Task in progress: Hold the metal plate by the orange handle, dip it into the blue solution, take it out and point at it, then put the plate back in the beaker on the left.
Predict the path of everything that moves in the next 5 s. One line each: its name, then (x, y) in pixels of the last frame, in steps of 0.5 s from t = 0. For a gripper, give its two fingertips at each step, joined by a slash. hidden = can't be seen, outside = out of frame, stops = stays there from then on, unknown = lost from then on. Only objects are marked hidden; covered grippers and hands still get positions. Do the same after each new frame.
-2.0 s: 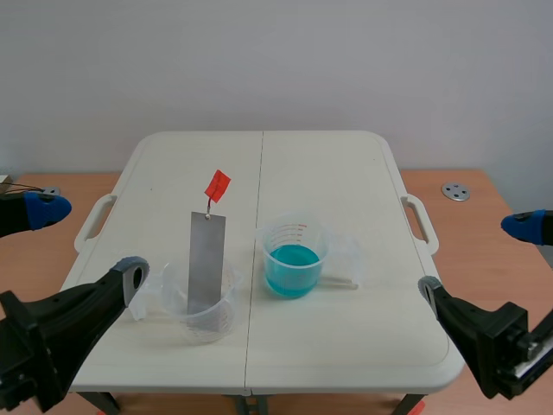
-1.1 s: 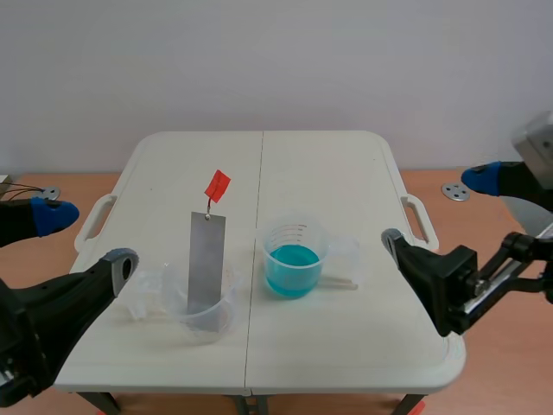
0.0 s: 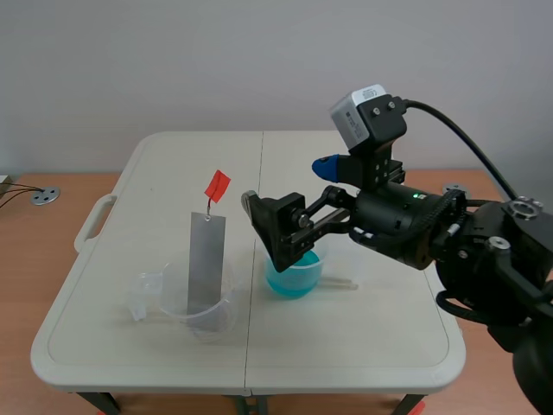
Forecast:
metal plate with orange handle: (206, 262) (206, 262) (206, 262) (206, 262) (202, 263) (197, 264) (192, 265) (185, 267) (182, 269) (174, 274) (168, 270)
robot's right gripper: (257, 197)/(321, 170) (219, 195)/(276, 176) (197, 187)/(250, 175) (182, 187)/(227, 178) (178, 187)/(218, 182) (191, 187)/(208, 185) (191, 189)/(193, 189) (174, 198)/(175, 198) (170, 216)/(172, 215) (152, 223)/(154, 222) (141, 219)/(142, 217)

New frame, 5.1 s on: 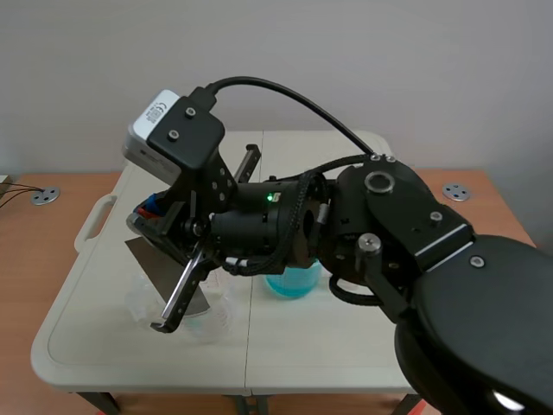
metal plate with orange handle: (167, 269) (157, 234) (181, 188) (236, 140) (277, 131) (278, 137) (280, 140) (281, 141) stops
robot's left gripper: outside outside outside outside outside (4, 272)/(4, 272) (145, 202)/(145, 202) (212, 212)/(212, 212) (217, 211)/(217, 211) (218, 211)/(218, 211) (126, 212)/(126, 212)
robot's right gripper: (140, 217)/(141, 215) (129, 173)/(130, 170) (150, 113)/(152, 111) (223, 51)/(225, 49) (272, 47)/(274, 45) (272, 50)/(274, 49) (274, 54)/(275, 53) (274, 54)/(275, 53) (274, 55)/(276, 53) (274, 55)/(276, 53) (276, 59)/(278, 57)

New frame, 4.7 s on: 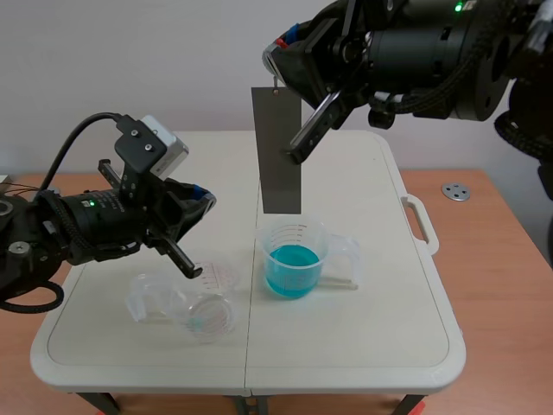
metal plate with orange handle: (278, 141) (281, 147) (281, 177) (285, 194) (291, 220) (292, 226) (293, 225) (293, 225) (292, 225) (293, 220) (289, 190)
robot's left gripper: (207, 201)/(207, 201) (44, 251)/(44, 251) outside outside outside outside outside outside outside outside outside
robot's right gripper: (274, 55)/(276, 54) (277, 64)/(279, 63) (279, 107)/(281, 106) (284, 129)/(285, 127) (290, 166)/(291, 165) (292, 173)/(293, 172) (292, 173)/(293, 172) (292, 173)/(294, 172) (292, 173)/(293, 172) (292, 170)/(294, 168) (291, 123)/(293, 122)

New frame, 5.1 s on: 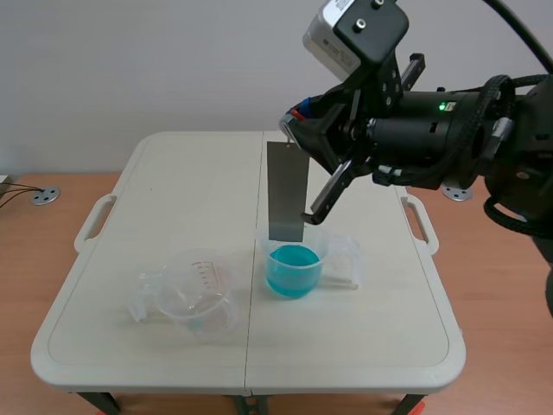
metal plate with orange handle: (288, 183) (284, 157) (287, 139) (293, 135) (294, 134) (295, 134) (295, 134) (271, 143) (234, 155) (197, 165) (161, 176)
robot's left gripper: outside outside (2, 243)/(2, 243) (167, 215)/(167, 215) (228, 213)/(228, 213) (235, 206)/(235, 206) (233, 209)/(233, 209) (64, 233)/(64, 233) outside outside outside
robot's right gripper: (290, 120)/(292, 118) (282, 75)/(283, 73) (296, 41)/(298, 39) (297, 42)/(298, 40) (297, 42)/(298, 40) (297, 42)/(299, 40) (297, 42)/(299, 40) (277, 51)/(278, 49) (209, 41)/(211, 39) (144, 45)/(146, 42) (116, 70)/(118, 67)

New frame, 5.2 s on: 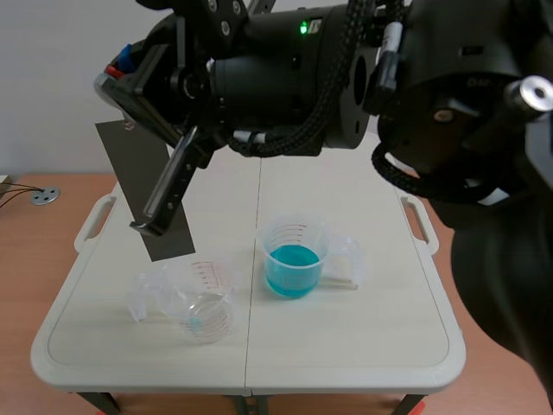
metal plate with orange handle: (146, 180) (160, 208) (174, 236) (184, 257) (188, 267) (192, 268) (202, 264) stops
robot's left gripper: outside outside outside outside outside outside outside outside outside outside/(72, 313) (44, 233)/(128, 296)
robot's right gripper: (113, 84)/(115, 81) (132, 119)/(134, 117) (151, 160)/(152, 158) (166, 199)/(167, 197) (177, 218)/(178, 216) (163, 234)/(191, 202) (176, 204)/(241, 156) (218, 176)/(283, 132) (275, 204)/(352, 154) (373, 239)/(460, 193) (418, 288)/(505, 230)

